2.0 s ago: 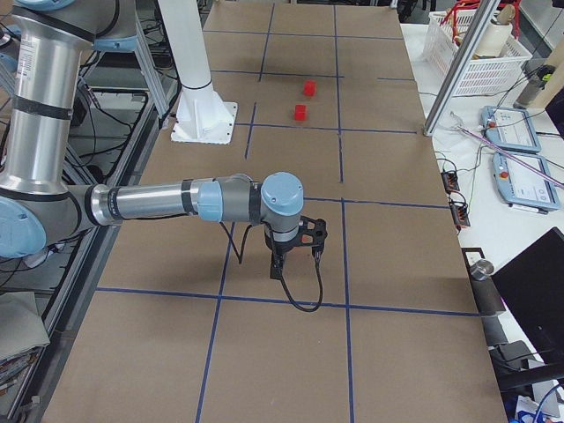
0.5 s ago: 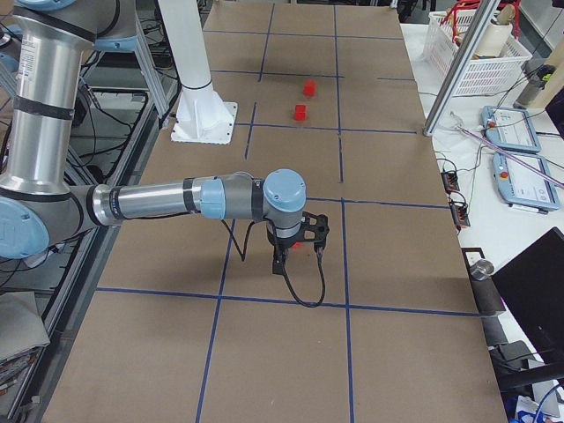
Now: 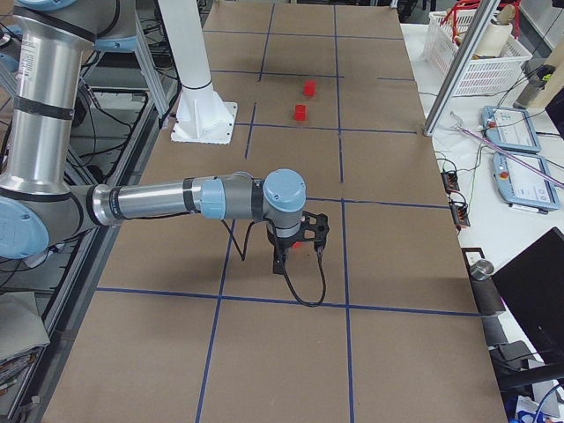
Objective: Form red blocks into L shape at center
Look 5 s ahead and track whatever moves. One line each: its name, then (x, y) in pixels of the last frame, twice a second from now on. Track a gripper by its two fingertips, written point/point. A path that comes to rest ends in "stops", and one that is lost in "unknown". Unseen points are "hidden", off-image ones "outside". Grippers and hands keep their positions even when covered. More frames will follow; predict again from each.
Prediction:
red block: (293, 237) (293, 237) (293, 237) (293, 237) (293, 237) (293, 236) (293, 231) (293, 227) (294, 185) (296, 141) (294, 119)
robot's right gripper: (284, 238)/(280, 267) (287, 230)/(287, 259) (288, 219)/(298, 243) (287, 218)/(301, 237) (289, 221)/(303, 240) (286, 225)/(300, 243) (287, 224)/(301, 242) (291, 220)/(299, 230) (298, 170)/(303, 181) (298, 129)/(299, 139) (296, 115)/(295, 124)

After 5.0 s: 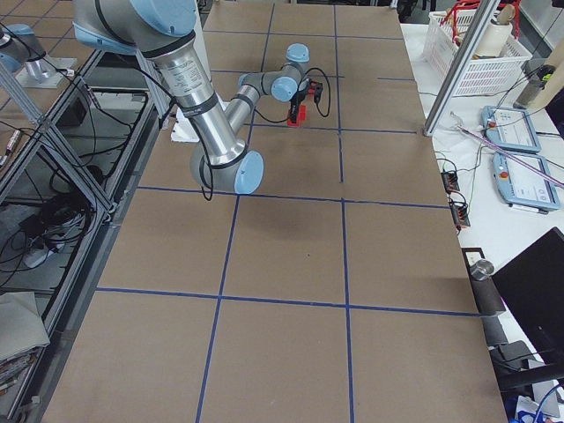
red block: (293, 119) (287, 119) (283, 120) (282, 120) (282, 121) (282, 122) (282, 123) (282, 123) (282, 123) (282, 123) hidden
robot's left gripper: outside outside outside outside outside outside outside outside (316, 4)/(313, 9) (313, 34)/(310, 40) (297, 71)/(294, 80)
robot's right gripper: (296, 114)/(294, 123) (290, 114)/(287, 123) (285, 115)/(283, 123) (284, 115)/(283, 123) (285, 117)/(284, 125) (284, 117)/(283, 126) (286, 110)/(284, 124) (297, 95)/(295, 111) (306, 96)/(304, 115) (311, 116)/(312, 136) (311, 134)/(313, 155)

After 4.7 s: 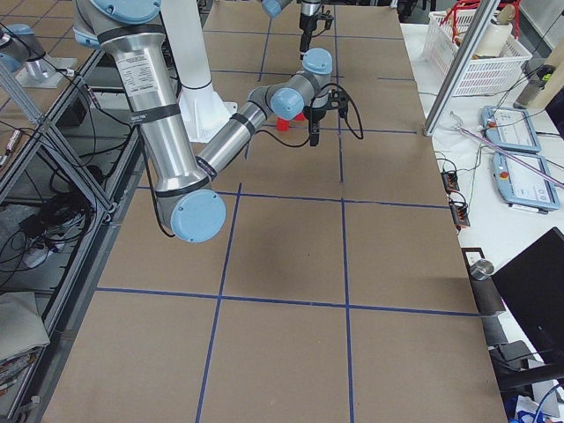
red block: (300, 113) hidden hidden hidden hidden hidden hidden hidden (293, 123) stops
robot's left gripper: (306, 50)/(302, 57) (295, 80)/(294, 91) (297, 96)/(297, 108) (299, 102)/(299, 115) (299, 106)/(299, 117) (302, 109)/(303, 116) (299, 113)/(299, 121) (295, 116)/(296, 124) stops
robot's right gripper: (312, 124)/(313, 145) (311, 137)/(313, 157) stops

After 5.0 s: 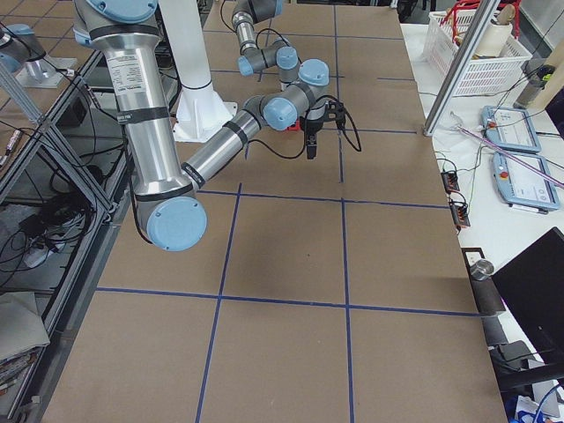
robot's left gripper: (292, 118)/(293, 125) (292, 117)/(292, 126) (292, 113)/(292, 125) (299, 98)/(300, 108) (308, 79)/(305, 90) (313, 70)/(310, 81) (313, 69)/(310, 80) (312, 73)/(309, 84) (312, 76)/(310, 88) (310, 79)/(307, 90) (309, 83)/(308, 90)

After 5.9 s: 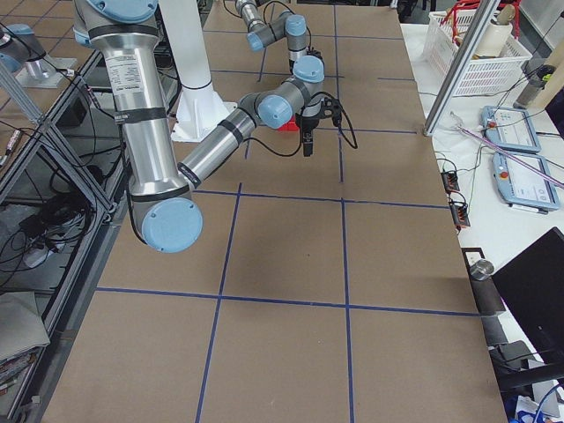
robot's left gripper: (298, 92)/(301, 98) (289, 97)/(298, 100) (287, 98)/(298, 100) (285, 102)/(297, 102) (287, 107)/(298, 106) (287, 108)/(298, 108) (285, 109)/(297, 109) stops

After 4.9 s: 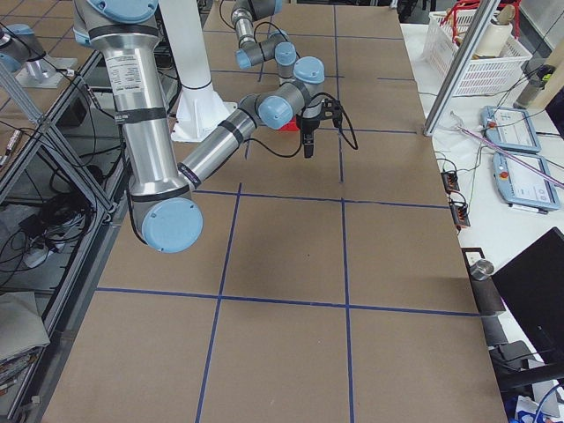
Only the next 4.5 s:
robot's left gripper: (285, 113)/(296, 112) (286, 113)/(297, 112) (288, 112)/(300, 111) (284, 109)/(303, 109) (282, 100)/(300, 102) (280, 74)/(297, 79) (289, 51)/(299, 59) (302, 27)/(307, 37) (316, 4)/(316, 14) outside
robot's right gripper: (306, 136)/(308, 156) (306, 136)/(308, 156) (306, 136)/(308, 156) (306, 136)/(308, 156) (306, 136)/(308, 156) (307, 145)/(307, 166) (310, 160)/(308, 184) (304, 185)/(304, 211) (298, 204)/(296, 231) (291, 221)/(290, 251)

